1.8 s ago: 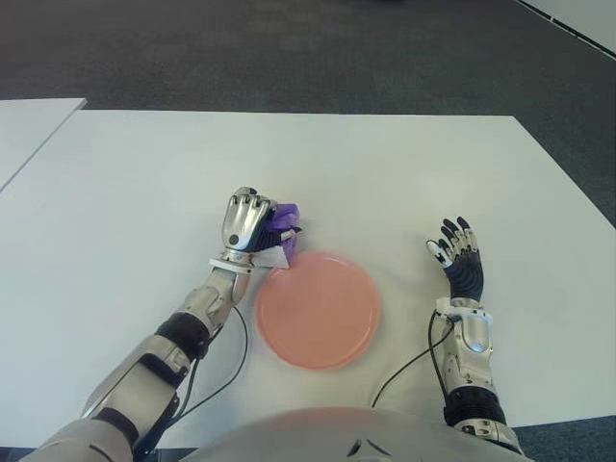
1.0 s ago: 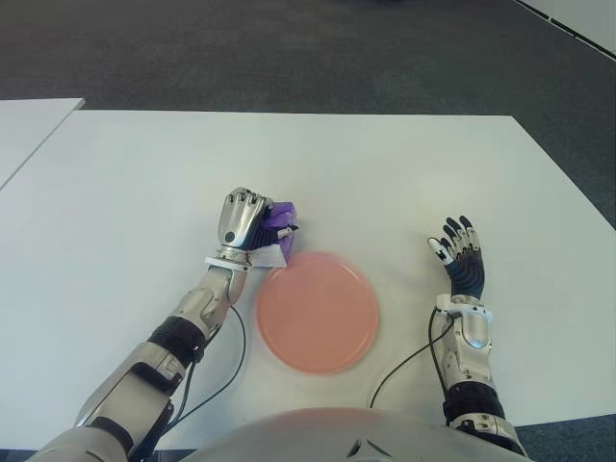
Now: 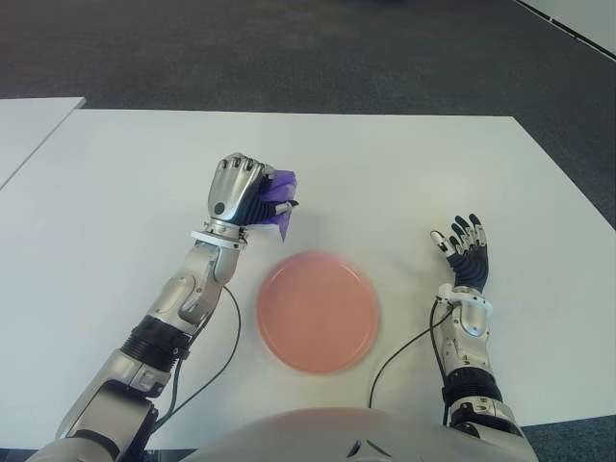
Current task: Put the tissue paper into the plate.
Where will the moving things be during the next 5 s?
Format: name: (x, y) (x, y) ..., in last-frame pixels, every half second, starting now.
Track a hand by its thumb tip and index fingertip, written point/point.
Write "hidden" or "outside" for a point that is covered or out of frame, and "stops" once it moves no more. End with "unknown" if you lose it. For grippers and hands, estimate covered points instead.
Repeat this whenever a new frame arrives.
purple tissue pack: (265, 200) (267, 198) (273, 207) (280, 223) (285, 233) (288, 246) (292, 257) stops
left robot hand: (297, 203)/(274, 173) (300, 202)/(278, 170) (307, 211)/(285, 179) (314, 223)/(293, 192) (320, 232)/(298, 201) (326, 241)/(304, 210) (333, 252)/(311, 221) (340, 264)/(318, 233) (351, 274)/(327, 243) (352, 279)/(329, 246) (350, 269)/(320, 236)
right robot hand: (432, 232)/(472, 215) (430, 232)/(470, 214) (429, 232)/(464, 214) (427, 233)/(461, 215) (424, 233)/(458, 216) (422, 232)/(456, 217) (418, 229)/(452, 214) (413, 226)/(447, 209) (408, 223)/(444, 206) stops

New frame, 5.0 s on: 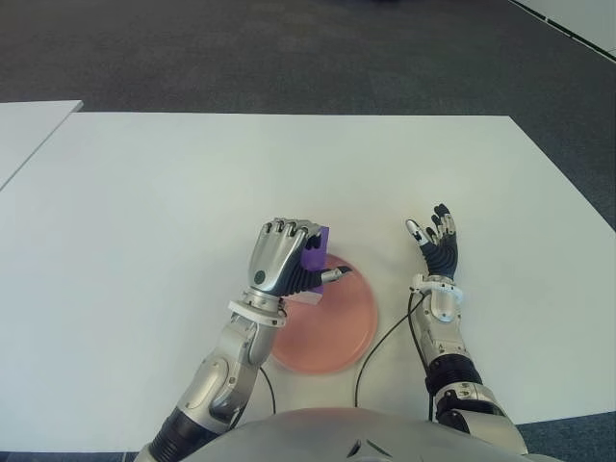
left robot hand: (350, 269)/(320, 236) (319, 251)/(286, 217) (288, 234)/(253, 197) (269, 227)/(234, 194) (256, 233)/(234, 213) (254, 244)/(241, 230) (251, 249)/(238, 235) (248, 255)/(235, 240) (245, 261)/(233, 246) (244, 266)/(236, 250) (247, 269)/(238, 252)
right robot hand: (406, 221)/(442, 204) (401, 220)/(435, 201) (396, 218)/(427, 198) (394, 223)/(425, 200) (397, 232)/(427, 208) (400, 238)/(428, 213) (401, 245)/(427, 217) (403, 252)/(427, 221) (406, 264)/(426, 230) (406, 274)/(424, 239) (410, 278)/(427, 243)

